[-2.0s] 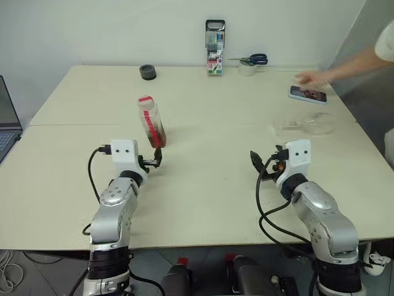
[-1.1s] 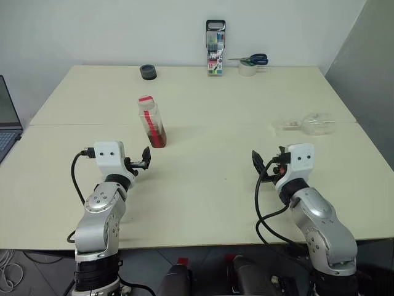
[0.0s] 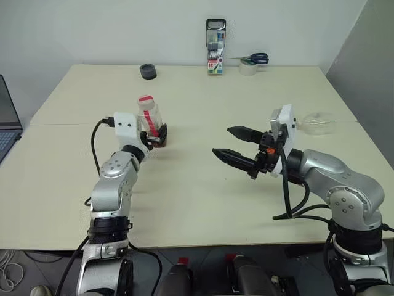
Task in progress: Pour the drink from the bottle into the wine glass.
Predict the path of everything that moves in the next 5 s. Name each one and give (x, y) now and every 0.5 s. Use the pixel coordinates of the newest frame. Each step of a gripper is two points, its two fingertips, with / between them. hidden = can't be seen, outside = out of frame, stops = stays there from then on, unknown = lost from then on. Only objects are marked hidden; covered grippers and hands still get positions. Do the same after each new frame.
clear plastic bottle with red tape: (152, 123) (152, 123) (157, 124) (180, 127) (217, 136) (215, 141) (214, 144) (215, 142) (216, 142) (216, 158) (214, 143)
white bottle cap with red stripe: (146, 102) (146, 102) (151, 103) (177, 106) (219, 115) (218, 120) (216, 125) (217, 122) (219, 123) (217, 133) (216, 118)
left gripper: (135, 120)/(166, 123) (138, 107)/(167, 110) (145, 107)/(165, 110) (171, 111)/(190, 117) (214, 123)/(229, 136) (213, 125)/(229, 139) (212, 127)/(228, 141) (213, 126)/(228, 140) (214, 126)/(229, 140) (225, 139)/(231, 159) (222, 125)/(229, 143)
right gripper: (212, 150)/(227, 129) (211, 147)/(227, 127) (211, 141)/(229, 123) (205, 126)/(225, 108) (203, 118)/(219, 103) (207, 116)/(217, 108) (209, 114)/(214, 110) (200, 126)/(219, 110) (206, 123)/(218, 113) (208, 140)/(209, 123) (214, 141)/(227, 117)

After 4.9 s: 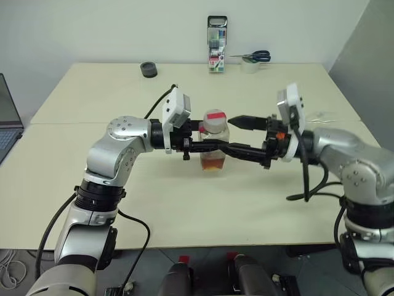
clear plastic bottle with red tape: (214, 144) (215, 140) (216, 140) (217, 151) (221, 155) (222, 149) (221, 148) (221, 147) (221, 146) (222, 145) (220, 137)
white bottle cap with red stripe: (215, 119) (216, 115) (217, 115) (219, 127) (223, 131) (224, 125) (222, 123) (222, 122) (223, 121) hidden (209, 187)
left gripper: (222, 125)/(229, 144) (222, 122)/(230, 140) (222, 122)/(231, 139) (226, 133)/(233, 152) (229, 138)/(236, 156) (230, 132)/(237, 150) (229, 130)/(237, 147) (229, 129)/(237, 146) (229, 128)/(237, 145) (229, 127)/(237, 144) (227, 121)/(238, 138)
right gripper: (217, 146)/(227, 121) (201, 118)/(226, 100) (202, 115)/(215, 104) (207, 133)/(211, 116) (209, 137)/(225, 116) (208, 128)/(230, 108) (219, 128)/(241, 109) (216, 133)/(236, 113) (203, 130)/(221, 109) (208, 119)/(219, 108) (214, 113)/(224, 104)

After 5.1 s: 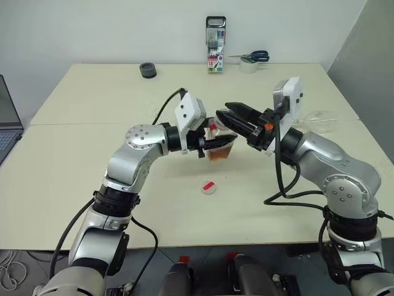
clear plastic bottle with red tape: (220, 134) (159, 111) (136, 113) (120, 122) (117, 125) (117, 125) (119, 125) (114, 126) (114, 126) (112, 127) (111, 128)
left gripper: (226, 120)/(238, 136) (151, 95)/(171, 101) (125, 99)/(146, 101) (107, 107)/(128, 109) (102, 112)/(130, 113) (102, 145)/(130, 150) (170, 155)/(185, 179) (190, 142)/(202, 166) stops
right gripper: (215, 112)/(225, 104) (227, 107)/(234, 101) (219, 127)/(230, 112) (212, 146)/(226, 122) (210, 147)/(225, 122) (210, 155)/(228, 134) (273, 154)/(299, 152) (291, 119)/(297, 116) (290, 123)/(292, 111) (288, 124)/(291, 111) (286, 124)/(288, 111)

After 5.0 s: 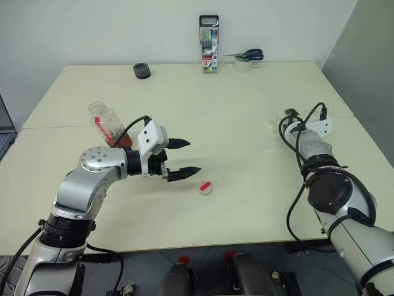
clear wine glass: (303, 121) (302, 121) (300, 123) (296, 126) (295, 128) (295, 128) (302, 127) (297, 127) (296, 128) (295, 123) (280, 109)
right gripper: (286, 124)/(288, 111) (286, 126)/(287, 121) (285, 127)/(286, 122) (285, 129)/(286, 124) (287, 133)/(289, 123) (291, 137)/(295, 117) (300, 136)/(306, 115) (292, 133)/(295, 113) (285, 132)/(287, 112) (277, 129)/(279, 121) (270, 125)/(274, 122)

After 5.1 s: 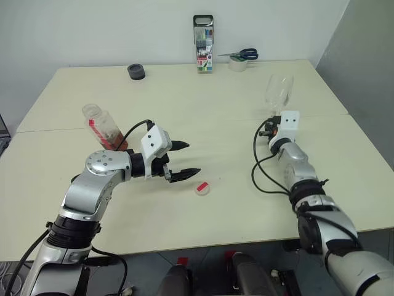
clear plastic bottle with red tape: (106, 130) (111, 129) (100, 133) (107, 129) (111, 128) (111, 128) (113, 127) (115, 126) (117, 126) (117, 126) (123, 110)
clear wine glass: (276, 106) (281, 123) (225, 117) (204, 117) (198, 123) (197, 123) (199, 122) stops
left gripper: (190, 145)/(201, 170) (189, 149)/(201, 173) (161, 152)/(180, 170) (145, 167)/(168, 179) (137, 175)/(162, 185) (137, 174)/(161, 184) (118, 163)/(144, 171) (99, 148)/(127, 154) (99, 133)/(128, 138) (108, 124)/(133, 129) (116, 106)/(135, 111)
right gripper: (268, 124)/(273, 122) (272, 139)/(277, 138) (220, 133)/(226, 131) (201, 134)/(207, 132) (194, 140)/(203, 135) (183, 147)/(207, 133) (189, 161)/(209, 142) (197, 173)/(211, 148) (200, 174)/(213, 147) (200, 170)/(214, 144) (203, 159)/(219, 135)

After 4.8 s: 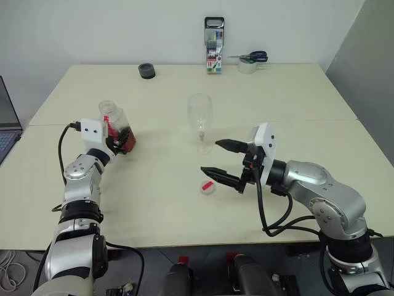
clear plastic bottle with red tape: (117, 126) (132, 86) (153, 79) (164, 81) (170, 78) (170, 76) (169, 74) (167, 74) (167, 71) (166, 68) (167, 65)
left gripper: (110, 123)/(129, 127) (125, 80)/(144, 88) (150, 72)/(165, 87) (162, 71)/(172, 91) (171, 67)/(173, 88) (171, 66)/(171, 87) (171, 64)/(170, 85) (170, 63)/(168, 84) (169, 60)/(167, 82) (170, 56)/(166, 78) (171, 53)/(167, 74)
right gripper: (200, 168)/(215, 142) (207, 145)/(226, 123) (208, 133)/(228, 113) (206, 129)/(227, 110) stops

